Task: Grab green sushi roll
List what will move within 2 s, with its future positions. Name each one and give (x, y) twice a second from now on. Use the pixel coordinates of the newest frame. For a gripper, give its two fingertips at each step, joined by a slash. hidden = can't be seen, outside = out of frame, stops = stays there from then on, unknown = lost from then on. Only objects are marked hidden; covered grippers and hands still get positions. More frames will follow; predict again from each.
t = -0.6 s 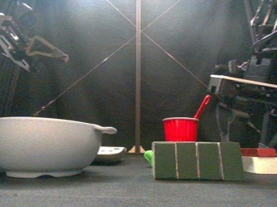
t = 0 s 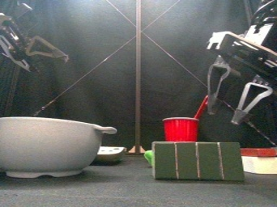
right gripper: (211, 114)/(235, 124) (201, 103)/(212, 119) (196, 122)/(201, 132) (193, 143)/(197, 145) (187, 160)/(192, 156)

